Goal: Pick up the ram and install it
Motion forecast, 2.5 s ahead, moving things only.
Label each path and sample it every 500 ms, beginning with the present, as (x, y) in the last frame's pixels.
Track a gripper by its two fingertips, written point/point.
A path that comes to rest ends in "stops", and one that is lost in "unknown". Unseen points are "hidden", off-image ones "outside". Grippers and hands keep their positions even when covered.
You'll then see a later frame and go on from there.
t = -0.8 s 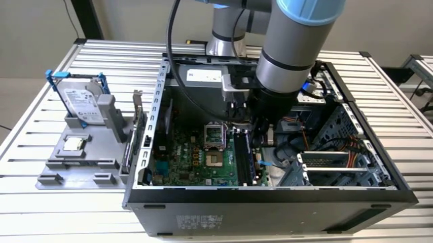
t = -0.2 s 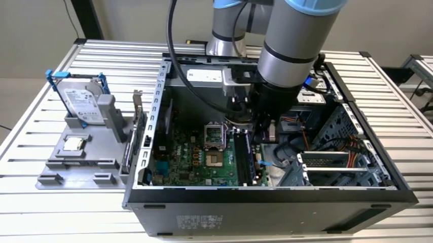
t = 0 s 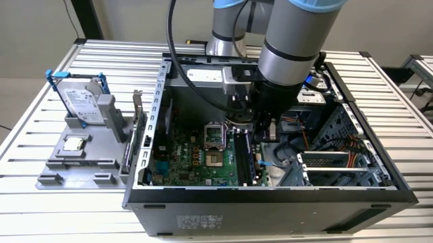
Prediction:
gripper: (255, 141)/(255, 141) (256, 139)/(256, 139) (257, 136)/(257, 136) (257, 135)/(257, 135) (258, 133)/(258, 133) (259, 131)/(259, 131)

